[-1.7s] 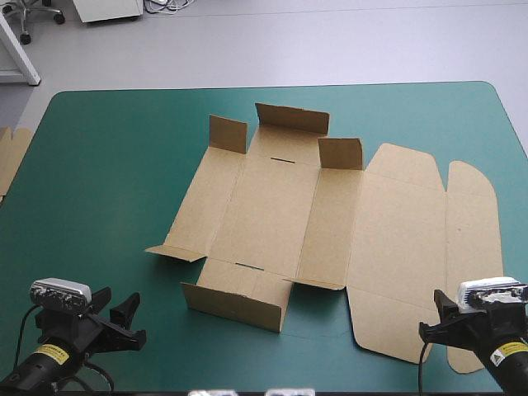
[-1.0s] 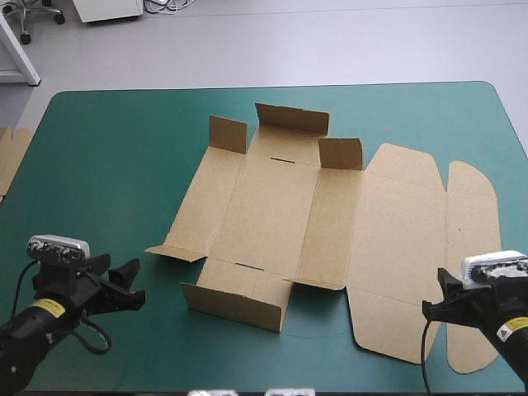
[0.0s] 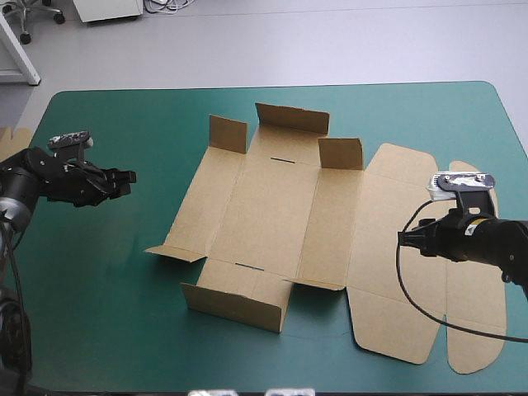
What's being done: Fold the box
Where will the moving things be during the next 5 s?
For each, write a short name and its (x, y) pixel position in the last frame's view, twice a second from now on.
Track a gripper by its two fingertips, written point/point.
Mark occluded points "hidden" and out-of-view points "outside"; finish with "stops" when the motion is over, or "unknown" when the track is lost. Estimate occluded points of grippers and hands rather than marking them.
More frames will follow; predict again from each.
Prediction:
brown cardboard box: (335, 233) (337, 233) (340, 233) (351, 234) (363, 234) (363, 234) (376, 235) (393, 235) (403, 236) (413, 236) (413, 245)
left gripper: (116, 172)/(129, 188) (146, 182)/(152, 195) (177, 192)/(175, 202) (203, 198)/(196, 207) (216, 196)/(208, 205) (209, 204)/(202, 210) (224, 215)/(216, 222) (253, 218)/(245, 224) (273, 216)/(265, 221) (293, 214)/(285, 218) (290, 215)/(284, 219)

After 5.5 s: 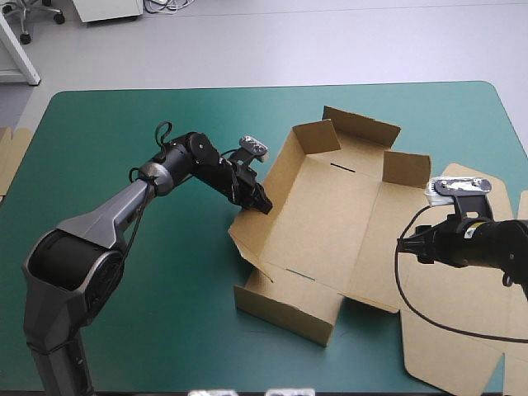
brown cardboard box: (389, 253) (349, 250) (309, 251) (269, 252) (262, 261) (258, 270) (264, 276) stops
left gripper: (270, 210)/(265, 210) (241, 189)/(235, 185) (225, 175)/(221, 169) (210, 160)/(207, 153) (218, 169)/(218, 157) (226, 177)/(227, 162) (229, 187)/(229, 168) (233, 195)/(233, 174) (233, 196)/(233, 175) (233, 196)/(233, 175) (235, 197)/(236, 171)
right gripper: (416, 228)/(428, 226) (415, 227)/(427, 225) (414, 224)/(427, 222) (413, 220)/(427, 219) (414, 208)/(427, 205) (415, 195)/(429, 191) (417, 176)/(431, 172) (412, 140)/(424, 138) (397, 141)/(404, 136) (383, 145)/(386, 140) (372, 156)/(375, 151)

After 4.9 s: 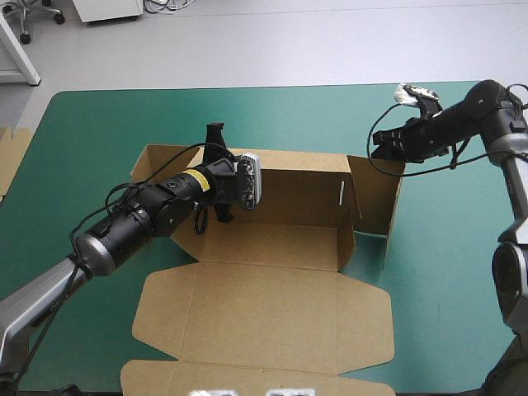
brown cardboard box: (264, 277) (264, 276) (262, 276) (262, 276) (262, 276) (262, 276) (262, 276) (266, 276) (266, 276) (266, 273) (267, 262)
left gripper: (233, 196)/(233, 174) (241, 199)/(250, 156) (246, 201)/(253, 157) (246, 201)/(253, 158) (246, 201)/(253, 158) (246, 201)/(253, 158) (246, 202)/(253, 158) (246, 202)/(253, 158) (246, 202)/(253, 158) (243, 198)/(249, 154) (242, 186)/(246, 142)
right gripper: (372, 155)/(375, 150) (372, 162)/(375, 157) (371, 177)/(373, 172) (364, 198)/(366, 192) (361, 204)/(363, 199) (360, 204)/(362, 199) (347, 223)/(348, 218) (377, 218)/(379, 213) (388, 145)/(392, 140) (381, 137)/(386, 133) (385, 126)/(388, 122)

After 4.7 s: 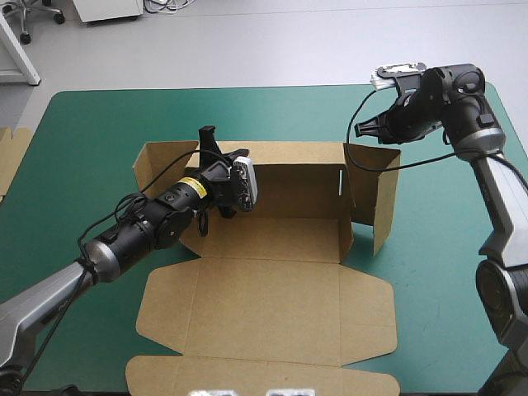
brown cardboard box: (266, 271) (267, 257) (267, 256) (267, 255) (267, 254) (267, 254) (267, 253) (268, 250) stops
left gripper: (242, 196)/(247, 152) (242, 180)/(246, 137) (243, 179)/(247, 135) stops
right gripper: (380, 139)/(384, 134) (388, 118)/(391, 114) (380, 123)/(383, 119) (372, 129)/(376, 124) (367, 141)/(369, 136) (363, 158)/(365, 153) (359, 175)/(360, 170) (354, 177)/(356, 172) (382, 150)/(384, 144) (398, 123)/(401, 117) (369, 125)/(372, 121)

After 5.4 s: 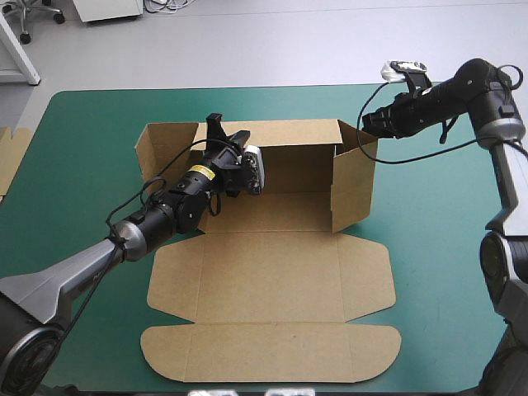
brown cardboard box: (266, 249) (266, 250) (266, 249) (267, 248) (270, 245) (274, 240) (278, 237) (281, 236) stops
left gripper: (247, 178)/(248, 133) (247, 178)/(248, 133) (247, 178)/(248, 133) (247, 178)/(248, 133) (247, 177)/(248, 132) (249, 175)/(249, 130) (250, 175)/(250, 130) (252, 175)/(252, 130) (254, 176)/(254, 131) (261, 171)/(258, 125) (260, 141)/(248, 98)
right gripper: (362, 130)/(365, 126) (351, 158)/(353, 154) (340, 178)/(341, 173) (331, 182)/(331, 177) (325, 182)/(325, 177) (327, 169)/(326, 164) (327, 161)/(326, 156) (325, 156)/(325, 150) (326, 153)/(328, 145) (329, 157)/(342, 145) (330, 152)/(354, 144)

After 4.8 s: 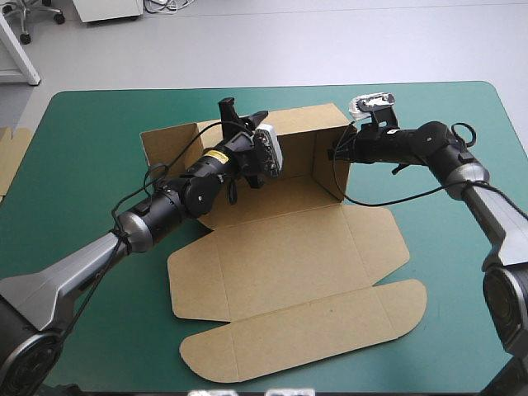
brown cardboard box: (281, 238) (285, 235) (288, 232) (290, 238) (295, 248) (308, 259) (314, 262) stops
left gripper: (271, 162)/(266, 113) (235, 98)/(211, 66) (199, 35)/(155, 19) (182, 25)/(139, 15) (96, 57)/(47, 51) (65, 99)/(17, 94) (73, 134)/(28, 127) (80, 161)/(37, 153) (104, 158)/(60, 155) (132, 144)/(105, 139) (141, 132)/(130, 126)
right gripper: (328, 154)/(352, 145) (332, 147)/(356, 140) (337, 140)/(360, 135) (338, 142)/(361, 138) (349, 151)/(364, 147) (361, 158)/(371, 153) (368, 158)/(376, 155) (376, 160)/(383, 157) stops

